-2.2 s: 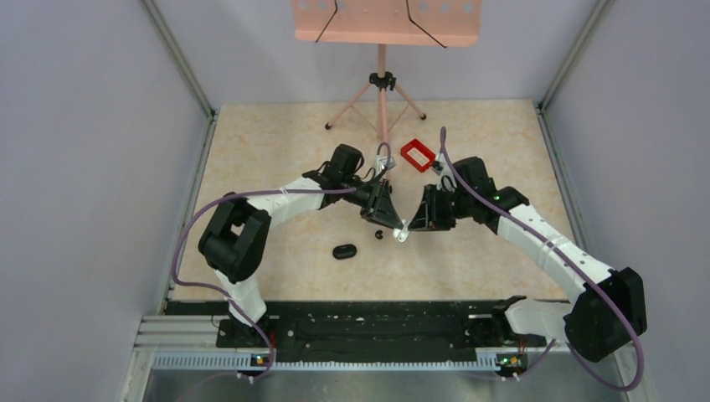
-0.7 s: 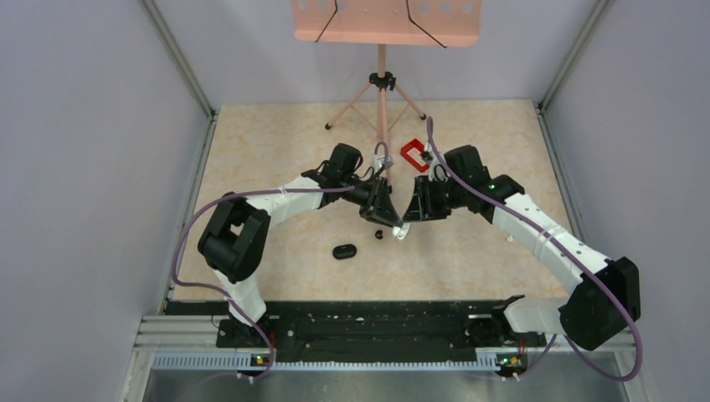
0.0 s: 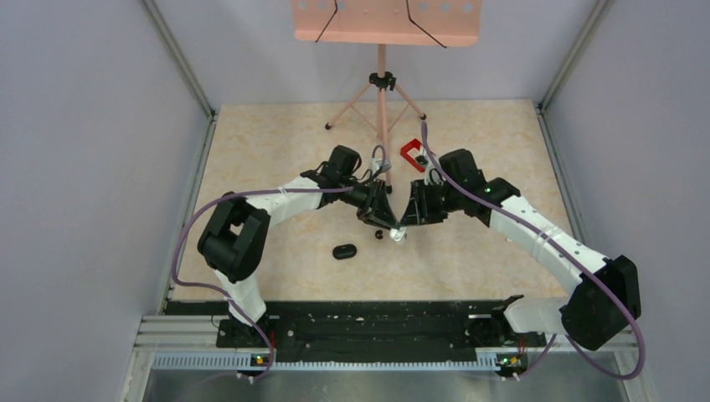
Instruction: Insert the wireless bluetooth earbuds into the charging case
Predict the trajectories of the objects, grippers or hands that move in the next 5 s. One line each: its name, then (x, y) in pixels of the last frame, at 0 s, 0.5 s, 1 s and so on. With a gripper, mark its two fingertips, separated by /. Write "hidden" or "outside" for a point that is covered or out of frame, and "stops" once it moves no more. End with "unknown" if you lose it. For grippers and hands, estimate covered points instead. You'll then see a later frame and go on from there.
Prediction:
white charging case: (398, 233) (396, 229) (398, 228) (386, 214) (379, 215) (377, 217) (353, 209) (356, 212) (368, 217) (373, 214) (379, 199)
first white earbud: (403, 230) hidden (403, 224) (391, 210) (384, 212) (383, 213) (357, 205) (360, 208) (372, 214) (378, 210) (384, 194)
robot's left gripper: (398, 228)/(400, 227) (399, 223)/(401, 222) (398, 221)/(400, 220) (381, 205)/(383, 203) (376, 210)/(378, 209) (375, 213)/(375, 213) (351, 205)/(352, 204) (352, 210)/(352, 210) (366, 214)/(366, 213) (371, 209)/(371, 208) (378, 195)/(379, 194)
robot's right gripper: (400, 224)/(407, 223) (394, 236)/(400, 234) (408, 226)/(419, 225) (403, 222)/(416, 225) (402, 207)/(413, 209) (399, 218)/(406, 215) (398, 204)/(405, 203) (381, 222)/(385, 214) (378, 229)/(381, 220) (376, 230)/(380, 221) (381, 233)/(389, 221)

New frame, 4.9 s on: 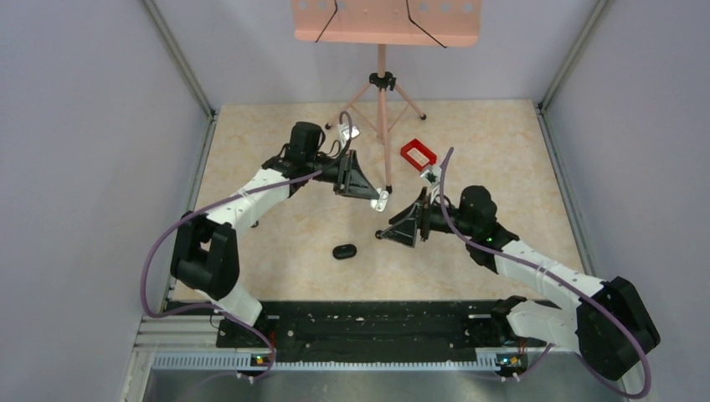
white charging case: (379, 200) (379, 190) (358, 186) (358, 186) (358, 187) (358, 188) (358, 190) (357, 193) (372, 200) (384, 205) (381, 207)
second white earbud: hidden hidden (510, 239) (510, 239) (510, 239) (508, 239) (483, 227) (457, 215) hidden hidden hidden
robot's left gripper: (377, 197)/(378, 196) (376, 187)/(378, 186) (355, 184)/(357, 182) (355, 184)/(358, 182) (356, 184)/(358, 183) (356, 185)/(358, 184) (356, 187)/(358, 185) (354, 190)/(357, 189) (363, 194)/(366, 192) (382, 200)/(385, 198) (384, 205)/(387, 204)
robot's right gripper: (381, 233)/(388, 221) (385, 212)/(398, 207) (440, 177)/(458, 188) (502, 226)/(518, 243) (505, 236)/(515, 248) (507, 237)/(513, 244) (508, 238)/(509, 239) (461, 215)/(462, 215) (420, 214)/(422, 213) (413, 208)/(414, 207) (405, 217)/(406, 216)

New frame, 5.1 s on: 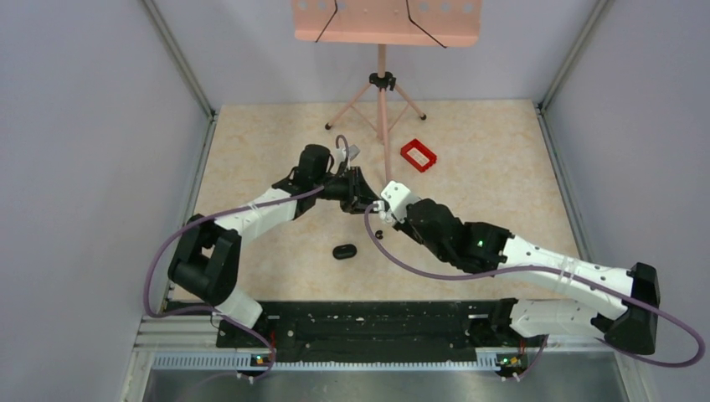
robot's right gripper: (409, 212)/(410, 211) (409, 210)/(410, 208) (399, 213)/(400, 212) (399, 216)/(399, 215) (397, 216)/(397, 214) (394, 219)/(394, 218) (391, 218)/(391, 217) (390, 219)/(390, 217) (395, 218)/(395, 216) stops

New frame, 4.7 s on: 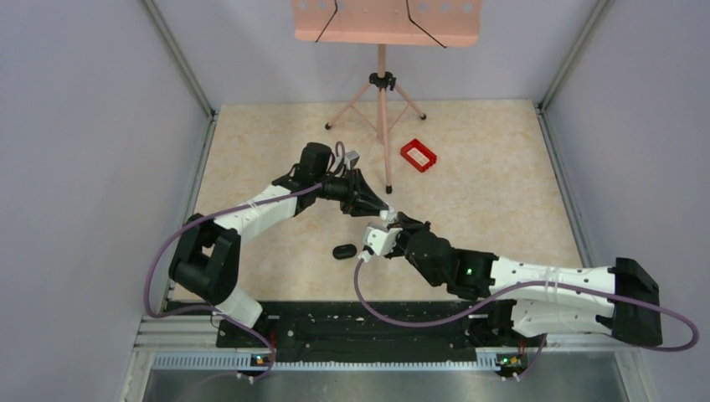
white charging case: (388, 215) (389, 216) (390, 216) (390, 216) (391, 215) (382, 214) (363, 208) (353, 202) stops
robot's left gripper: (385, 212)/(387, 208) (386, 212)/(388, 209) (388, 213)/(389, 209) (388, 213)/(390, 209) (388, 211)/(390, 207) (381, 212)/(383, 209) (360, 205)/(362, 201) (349, 194)/(351, 191) stops
robot's right gripper: (397, 215)/(398, 214) (398, 216)/(398, 215) (399, 217)/(400, 215) (399, 220)/(401, 216) (397, 229)/(400, 219) (396, 232)/(406, 213) (415, 201)/(428, 196) (391, 232)/(403, 231) (386, 229)/(396, 228) (382, 225)/(391, 224) (380, 224)/(386, 223)

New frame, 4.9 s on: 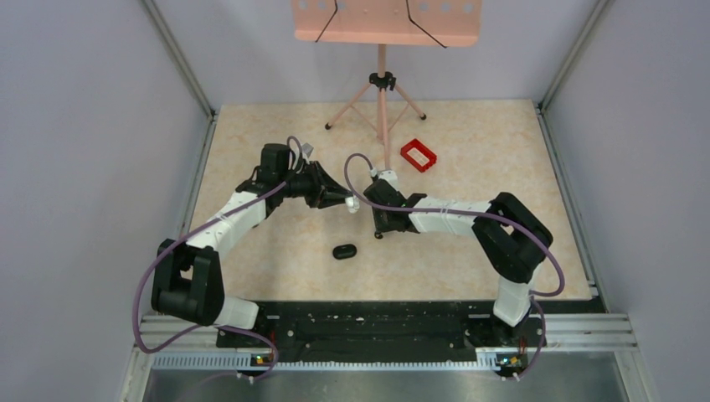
white charging case: (353, 203) (356, 204) (359, 204) (362, 203) (364, 201) (365, 202) (367, 203) (367, 204) (365, 203) (364, 198) (365, 197)
second white earbud: hidden hidden hidden (389, 227) (378, 220) (373, 215) (372, 213) (372, 215) (375, 219) (374, 216) (372, 211)
robot's left gripper: (349, 198)/(351, 195) (349, 200)/(351, 197) (361, 210)/(364, 207) (358, 202)/(360, 201) stops
robot's right gripper: (379, 225)/(386, 223) (385, 224)/(388, 224) (397, 218)/(400, 217) (393, 229)/(396, 229) (379, 227)/(381, 228) (376, 219)/(378, 221) (376, 216)/(377, 218) (375, 216)/(377, 218) (379, 224)/(381, 226) (378, 219)/(380, 221) (376, 213)/(377, 215)

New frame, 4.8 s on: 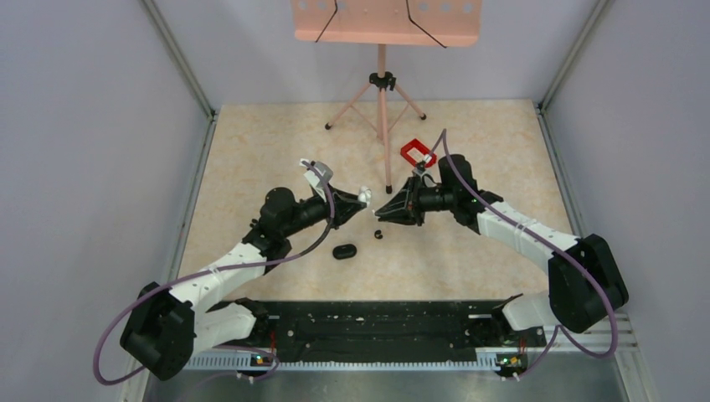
second white earbud: (373, 212) (372, 209) (371, 209) (371, 208) (371, 206) (369, 204) (369, 205) (369, 204) (369, 200) (367, 194) (364, 186)
robot's right gripper: (377, 214)/(378, 217) (374, 210)/(376, 213) (373, 209)/(375, 212) (372, 211)/(374, 213) (371, 210)/(372, 213) (370, 207)/(371, 210) (371, 209)/(371, 212) (371, 204)/(371, 207) (370, 199)/(371, 202) (371, 194)/(371, 202) (381, 200)/(383, 211)

